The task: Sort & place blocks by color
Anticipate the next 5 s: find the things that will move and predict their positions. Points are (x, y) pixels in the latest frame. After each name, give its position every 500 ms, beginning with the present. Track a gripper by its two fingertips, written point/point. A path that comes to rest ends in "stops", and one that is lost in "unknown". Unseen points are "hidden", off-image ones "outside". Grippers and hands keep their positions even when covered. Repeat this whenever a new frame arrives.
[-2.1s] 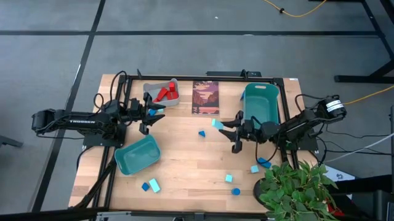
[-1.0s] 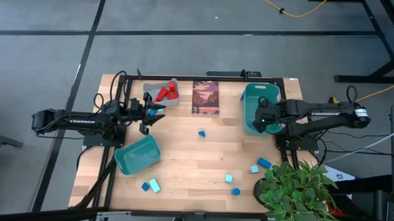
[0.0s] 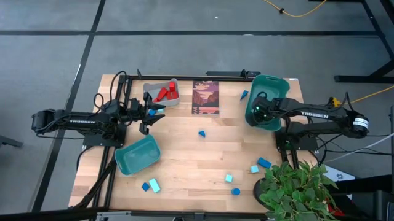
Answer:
robot's left gripper: (166, 107)/(165, 115) (165, 107)/(165, 114) (165, 107)/(165, 114) (165, 107)/(165, 114) (165, 107)/(165, 115) (165, 107)/(165, 115) (165, 107)/(165, 114) (165, 107)/(165, 114) (165, 107)/(165, 114) (166, 107)/(165, 115) (167, 99)/(170, 104)
robot's right gripper: (256, 117)/(260, 115) (252, 123)/(256, 121) (257, 110)/(261, 108) (263, 112)/(266, 109) (261, 111)/(264, 108) (261, 112)/(264, 107) (263, 113)/(269, 106) (260, 104)/(266, 97) (236, 100)/(238, 91) (227, 118)/(226, 108) (227, 118)/(227, 108)

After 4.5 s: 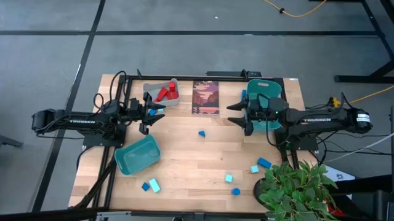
robot's left gripper: (166, 107)/(165, 115) (167, 99)/(170, 104) (157, 104)/(163, 107) (159, 112)/(164, 114) (160, 110)/(166, 112) (160, 112)/(166, 113) (157, 112)/(163, 113) (156, 111)/(164, 112) (156, 111)/(167, 113) (158, 109)/(168, 110) (158, 108)/(168, 109)

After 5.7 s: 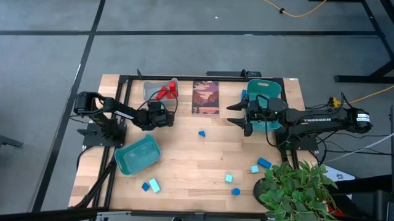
light blue cube: (161, 107) hidden (178, 118) (193, 120) (201, 117) (209, 114) (218, 111) (232, 112) (246, 112) stops
robot's left gripper: (159, 108)/(166, 109) (162, 111)/(166, 112) (176, 118)/(179, 122) (192, 119)/(193, 124) (189, 117)/(188, 121) (193, 113)/(193, 117) (218, 111)/(219, 115) (242, 114)/(243, 118) (249, 110)/(250, 115) stops
robot's right gripper: (227, 119)/(226, 108) (227, 119)/(226, 108) (227, 121)/(226, 110) (228, 122)/(226, 111) (228, 124)/(226, 113) (233, 119)/(230, 107) (240, 116)/(237, 103) (242, 117)/(238, 104) stops

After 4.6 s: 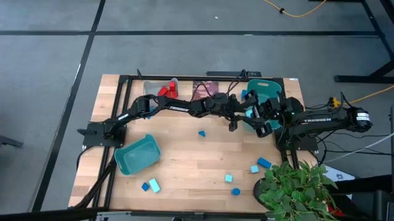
robot's left gripper: (248, 112)/(249, 117) (248, 111)/(249, 116) (247, 111)/(248, 117) (247, 110)/(248, 117) (247, 111)/(248, 118) (244, 105)/(245, 111) (219, 101)/(218, 108) (181, 111)/(178, 120) (170, 112)/(168, 121) (173, 115)/(173, 122) (173, 117)/(173, 119)
robot's right gripper: (243, 119)/(238, 106) (243, 119)/(238, 106) (243, 119)/(238, 106) (243, 119)/(238, 106) (243, 119)/(238, 106) (243, 120)/(238, 107) (244, 120)/(239, 107) (243, 121)/(239, 107) (236, 124)/(232, 112) (229, 128)/(226, 117) (228, 124)/(227, 120)

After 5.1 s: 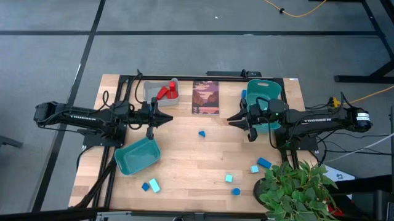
green potted plant: (294, 192) (294, 192) (294, 192) (294, 192) (294, 192) (294, 192) (294, 192) (295, 195) (285, 205) (274, 215) (267, 217)
robot's right gripper: (228, 124)/(227, 120) (228, 123)/(227, 120) (228, 123)/(226, 115) (228, 126)/(226, 115) (239, 155)/(237, 146) (252, 174)/(253, 164) (253, 177)/(253, 166) (254, 177)/(254, 166) (255, 174)/(255, 163) (254, 173)/(254, 162) (253, 168)/(253, 163)

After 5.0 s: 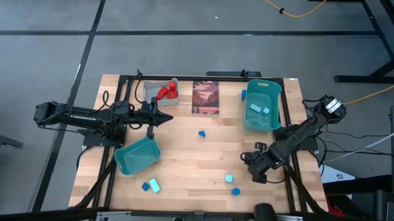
green potted plant: (267, 217) (267, 217) (269, 217) (273, 215) (278, 215) (295, 210) (296, 206) (296, 203) stops
robot's right gripper: (253, 168)/(253, 163) (249, 164)/(250, 159) (249, 153)/(250, 148) (251, 138)/(251, 132) (250, 122)/(251, 117) (245, 112)/(246, 106) (247, 106)/(248, 100) (260, 97)/(264, 92) (260, 106)/(264, 103) stops

